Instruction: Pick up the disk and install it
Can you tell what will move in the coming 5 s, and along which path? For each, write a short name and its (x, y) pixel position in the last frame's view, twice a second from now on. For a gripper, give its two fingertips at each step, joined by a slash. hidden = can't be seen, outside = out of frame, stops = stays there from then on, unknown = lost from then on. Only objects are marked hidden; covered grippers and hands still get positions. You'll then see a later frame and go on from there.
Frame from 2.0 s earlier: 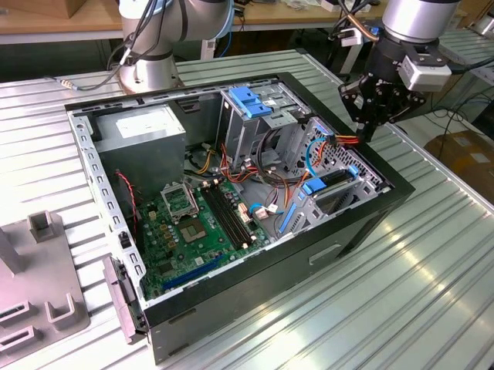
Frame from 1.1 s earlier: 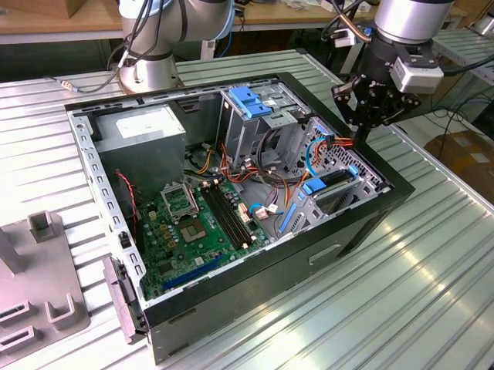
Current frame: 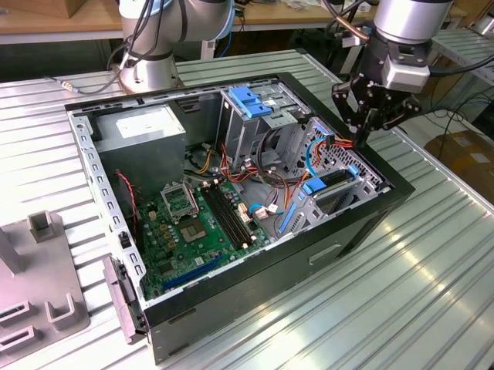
black SATA power connector with coloured wires: (356, 144) (355, 145) (355, 146) (354, 148) (351, 150) (350, 151) (349, 152) (348, 154) (347, 155) (346, 156) (344, 158)
gripper: (357, 140)/(361, 141) (357, 141)/(361, 142) (357, 143)/(361, 143) (357, 144)/(360, 145) (355, 145)/(359, 146) (353, 146)/(357, 148) (352, 148)/(356, 149) (352, 149)/(355, 151) (351, 150)/(354, 152) (350, 151)/(354, 153) (348, 153)/(352, 155)

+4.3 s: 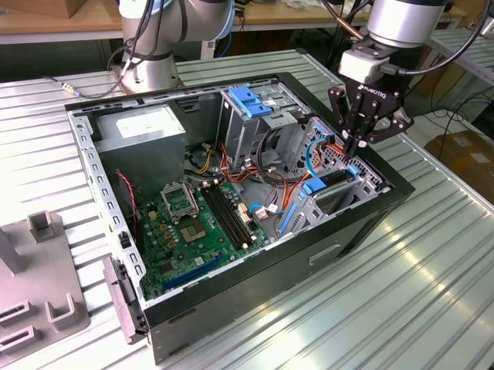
black SATA power connector with coloured wires: (347, 156) (345, 158) (343, 160) (341, 162) (340, 166) (340, 168) stops
gripper: (351, 150)/(354, 152) (350, 152)/(353, 154) (347, 153)/(350, 155) (344, 155)/(347, 157) (344, 159)/(347, 161) (344, 161)/(346, 163) stops

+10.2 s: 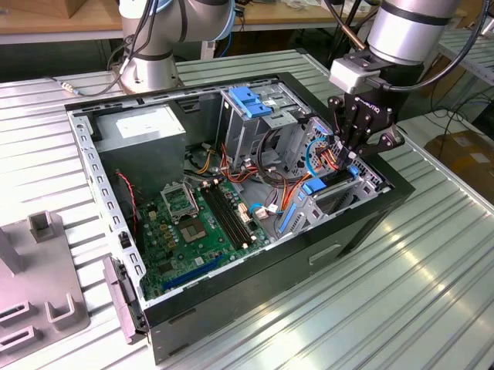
gripper: (345, 162)/(345, 163) (345, 162)/(345, 162) (349, 156)/(349, 156) (349, 144)/(350, 144) (343, 138)/(343, 139) (340, 133)/(340, 133) (339, 132)/(339, 133) (333, 131)/(340, 136) (328, 133)/(334, 137) (327, 137)/(330, 140) (328, 140)/(331, 142)

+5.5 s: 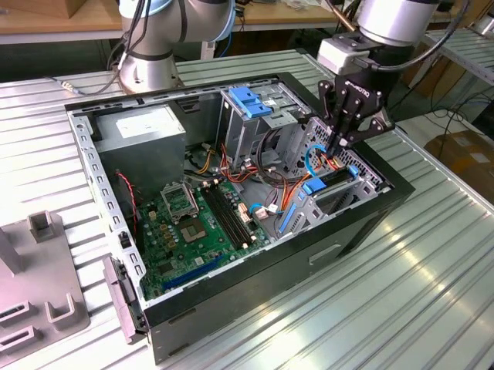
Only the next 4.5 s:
blue SATA data cable plug: (329, 153) (332, 159) (332, 164) (332, 167) stops
gripper: (333, 148)/(336, 150) (337, 156)/(340, 158) (339, 160)/(341, 162) (338, 163)/(340, 166) stops

